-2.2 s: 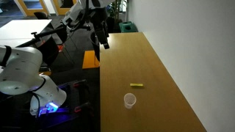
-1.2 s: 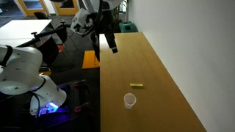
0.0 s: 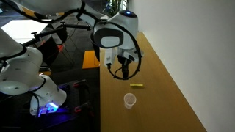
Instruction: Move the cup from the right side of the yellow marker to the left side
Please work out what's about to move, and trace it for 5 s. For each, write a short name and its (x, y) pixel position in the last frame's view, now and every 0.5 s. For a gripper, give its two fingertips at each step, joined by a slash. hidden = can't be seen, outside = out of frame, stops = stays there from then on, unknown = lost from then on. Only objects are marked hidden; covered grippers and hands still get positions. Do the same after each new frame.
clear plastic cup: (130, 100) (130, 100) (130, 100) (130, 100) (130, 100) (130, 100) (130, 100) (130, 100) (132, 99) (134, 97) (138, 92)
gripper: (125, 79)/(124, 68) (126, 80)/(124, 69) (127, 85)/(126, 75) (127, 90)/(126, 80) (130, 93)/(130, 83) (130, 96)/(131, 86) (129, 97)/(130, 88) (131, 98)/(133, 90) (133, 96)/(134, 93) (135, 94)/(135, 94) (138, 87)/(138, 87)

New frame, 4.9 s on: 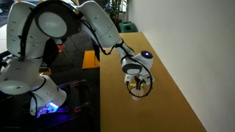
clear plastic cup: (137, 93) (143, 83) (145, 71) (145, 66) (144, 61) (142, 60) (141, 60) (141, 59) (138, 58) (136, 59) (134, 60)
gripper: (138, 89)/(138, 88) (142, 79)/(142, 78) (143, 66)/(143, 66) (142, 62)/(142, 62) (141, 58)/(140, 58) (138, 58)/(138, 58) (137, 58)/(137, 58) (137, 57)/(137, 57) (135, 57)/(134, 57) (133, 57)/(132, 57) (130, 59)/(130, 59)

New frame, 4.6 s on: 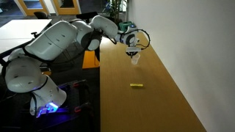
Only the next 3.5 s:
gripper: (132, 58)/(131, 58) (130, 60)/(129, 60) (130, 58)/(125, 58) (131, 55)/(123, 55) (129, 55)/(121, 54) (125, 59)/(118, 56) (120, 65)/(115, 59) (117, 67)/(114, 61)

